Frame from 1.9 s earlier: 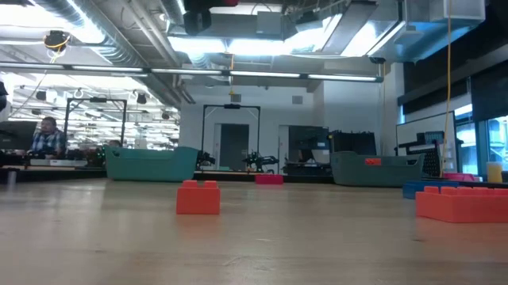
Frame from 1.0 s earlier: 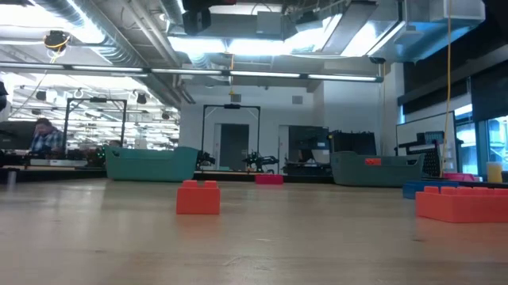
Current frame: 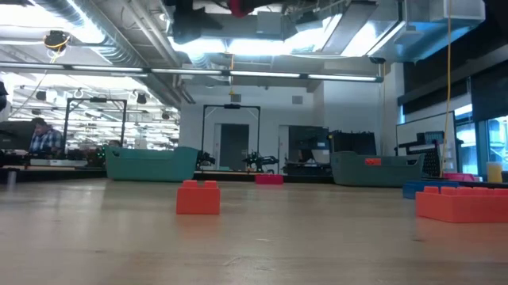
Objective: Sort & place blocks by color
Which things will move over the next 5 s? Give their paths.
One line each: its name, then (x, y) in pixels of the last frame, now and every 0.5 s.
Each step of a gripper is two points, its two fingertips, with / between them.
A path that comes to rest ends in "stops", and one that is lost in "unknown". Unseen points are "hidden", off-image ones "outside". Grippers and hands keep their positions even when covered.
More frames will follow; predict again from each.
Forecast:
robot's left gripper: (222, 27)/(224, 1) (200, 59)/(204, 41) (205, 56)/(204, 41) (206, 56)/(203, 41) (207, 55)/(204, 40) (213, 50)/(210, 35) (214, 49)/(212, 34) (217, 47)/(216, 31) (218, 46)/(215, 31) (218, 50)/(217, 36) (246, 65)/(248, 55)
robot's right gripper: (241, 8)/(233, 6) (288, 5)/(280, 6) outside outside outside outside outside outside outside outside (437, 26)/(437, 26)

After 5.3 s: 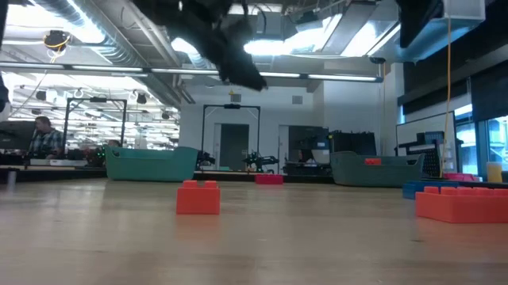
robot's left gripper: (262, 88)/(266, 84) (259, 140)/(264, 140) (257, 143)/(263, 143) (266, 125)/(272, 122) (265, 149)/(268, 147) (260, 157)/(262, 158) (259, 156)/(260, 158) (268, 156)/(269, 157) stops
robot's right gripper: (404, 47)/(404, 47) (374, 54)/(374, 54) (366, 58)/(367, 59) (362, 57)/(363, 58) stops

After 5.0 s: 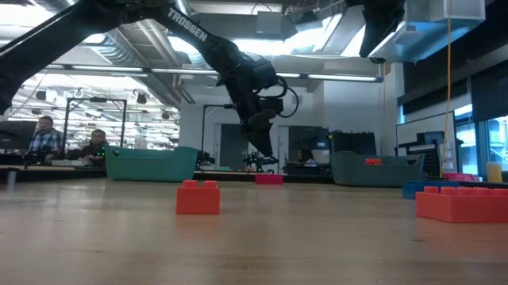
robot's left gripper: (268, 155)/(271, 154) (268, 154)/(273, 152) (260, 157)/(264, 157) (263, 163)/(266, 164) (263, 167)/(266, 168) (254, 170)/(256, 172) (265, 151)/(271, 149) (272, 165)/(278, 167) (247, 168)/(249, 168) (261, 167)/(262, 164) (260, 169)/(262, 168)
robot's right gripper: (361, 56)/(362, 58) (361, 56)/(362, 58) (361, 56)/(362, 58) (356, 54)/(355, 55) (341, 47)/(340, 47) stops

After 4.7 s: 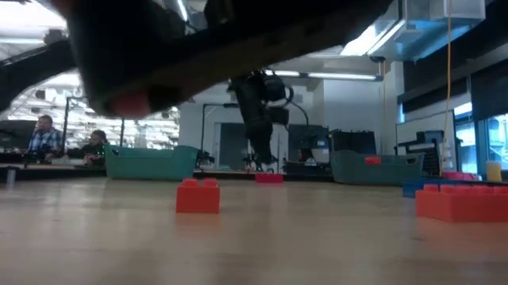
pink block: (269, 179) (269, 179) (269, 179) (269, 179) (269, 179) (269, 179) (269, 179) (267, 179) (259, 178) (252, 178) (252, 178)
robot's left gripper: (269, 166)/(270, 165) (260, 169)/(263, 167) (258, 171)/(261, 169) (245, 163)/(248, 158) (238, 156)/(241, 151) stops
robot's right gripper: (342, 47)/(342, 48) (342, 47)/(342, 48) (325, 52)/(326, 54) (295, 118)/(295, 118) (288, 162)/(289, 162) (280, 170)/(281, 169) (286, 172)/(287, 171) (290, 179)/(291, 179) (275, 181)/(277, 181) (263, 171)/(264, 171) (277, 151)/(277, 152)

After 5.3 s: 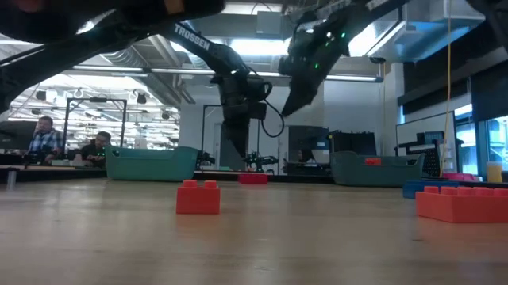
robot's left gripper: (243, 156)/(243, 151) (248, 161)/(252, 157) (249, 173)/(254, 172) (243, 171)/(247, 167) (230, 143)/(235, 137) (228, 138)/(233, 132) stops
robot's right gripper: (283, 116)/(283, 117) (293, 87)/(294, 88) (294, 85)/(296, 87) (295, 94)/(297, 95) (280, 149)/(283, 150) (273, 179)/(276, 179) (270, 180)/(272, 181) (263, 174)/(264, 174) (268, 168)/(270, 168) (265, 169)/(265, 169) (260, 180)/(261, 180)

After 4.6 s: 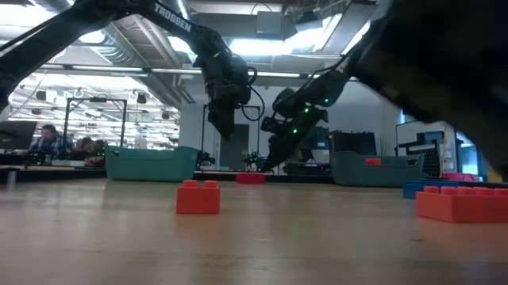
pink block: (250, 178) (245, 178) (237, 179) (237, 179) (237, 179) (237, 179) (237, 179) (237, 179) (235, 174) (229, 163) (229, 123)
robot's left gripper: (228, 139)/(233, 133) (227, 139)/(232, 133) (222, 140)/(228, 133) (218, 158)/(228, 152) (230, 171)/(241, 171) (233, 178)/(246, 176) (232, 186)/(244, 182) (233, 185)/(242, 187) (234, 186)/(239, 186) (223, 177)/(227, 177) (230, 127)/(234, 123)
robot's right gripper: (262, 170)/(263, 169) (257, 178)/(257, 178) (260, 168)/(260, 168) (272, 110)/(272, 110) (282, 66)/(282, 66) (284, 66)/(284, 66) (285, 67)/(285, 67) (285, 67)/(285, 67) (285, 67)/(285, 67) (286, 69)/(286, 69) (281, 65)/(281, 65)

